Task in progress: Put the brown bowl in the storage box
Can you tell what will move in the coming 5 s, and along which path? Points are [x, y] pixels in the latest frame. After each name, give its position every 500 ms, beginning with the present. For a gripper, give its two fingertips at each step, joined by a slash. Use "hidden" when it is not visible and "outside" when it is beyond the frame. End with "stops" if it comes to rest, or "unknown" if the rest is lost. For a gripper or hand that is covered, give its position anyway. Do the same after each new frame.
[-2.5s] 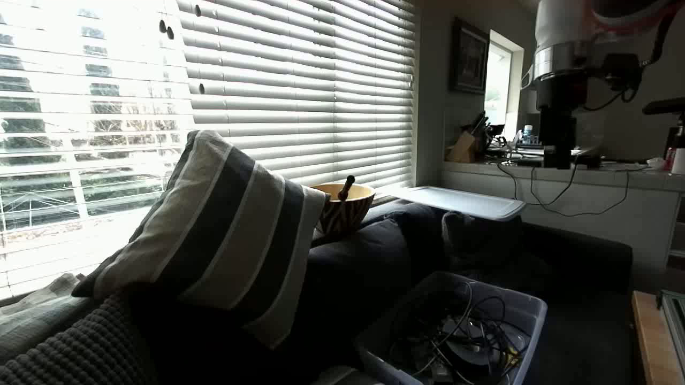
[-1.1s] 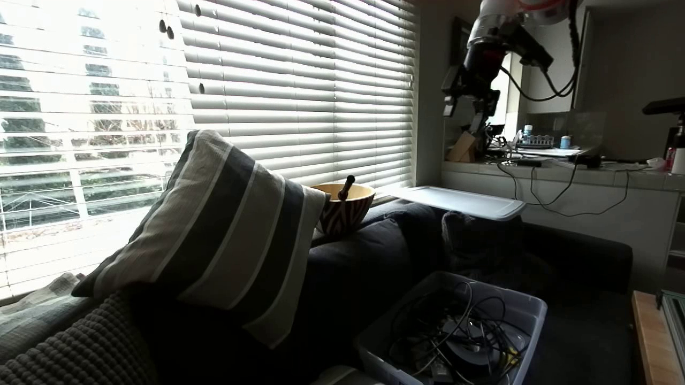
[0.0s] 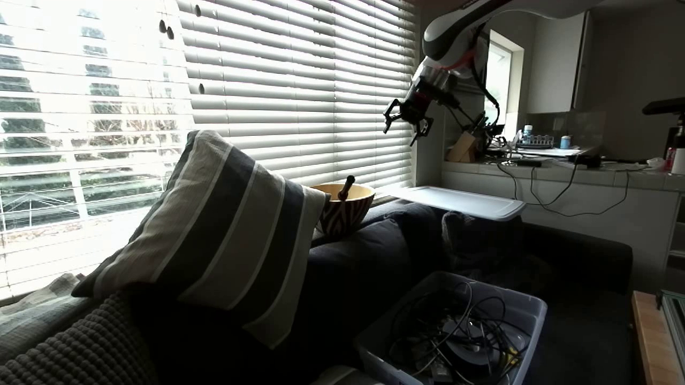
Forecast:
black rod: [344, 196] [344, 196] [344, 196] [344, 196] [344, 196] [344, 196] [344, 196] [344, 196] [344, 197] [352, 192] [368, 181]
gripper: [410, 146]/[387, 135] [407, 154]/[384, 144] [406, 153]/[384, 143] [398, 169]/[375, 160] [393, 184]/[372, 176] [393, 194]/[372, 186] [385, 203]/[365, 195] [378, 207]/[365, 202] [374, 207]/[369, 205] [374, 207]/[370, 205] [385, 206]/[379, 204]

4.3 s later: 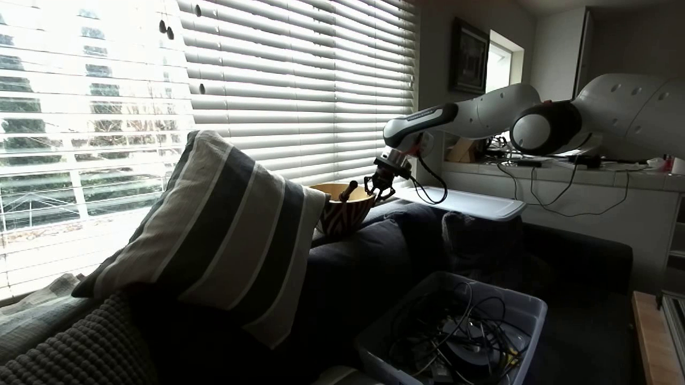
brown zebra-patterned bowl: [340, 209] [348, 209] [355, 210] [368, 200] [389, 198] [408, 207] [412, 211] [413, 216] [433, 242] [455, 271] [458, 280]
striped pillow: [214, 235] [219, 235] [223, 235] [228, 235] stops
black rod: [345, 198] [361, 186] [377, 175] [421, 168] [449, 170] [460, 173] [463, 176] [464, 180] [471, 206] [486, 235] [487, 245]
crumpled white cloth: hidden hidden hidden hidden hidden hidden hidden hidden [435, 245] [456, 274] [459, 283]
gripper: [374, 207]/[369, 205] [379, 207]/[374, 205] [392, 206]/[386, 203] [403, 199]/[399, 197] [426, 195]/[421, 193] [443, 198]/[439, 196] [445, 203]/[441, 202] [446, 204]/[442, 203] [461, 226]/[458, 226] [477, 252]/[474, 252] [478, 267]/[476, 267]

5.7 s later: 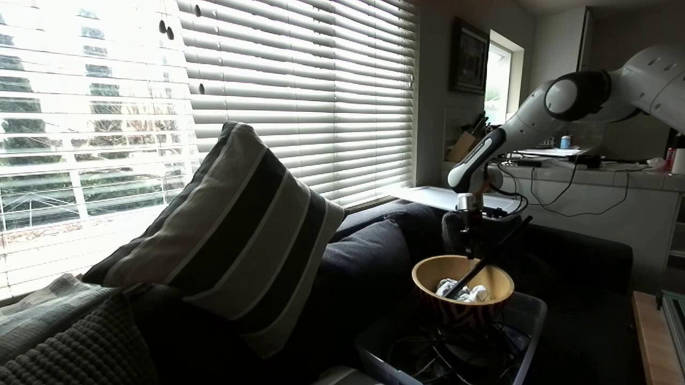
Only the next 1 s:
gripper: [479, 258]/[473, 259] [476, 242]/[465, 242] [486, 231]/[470, 231]

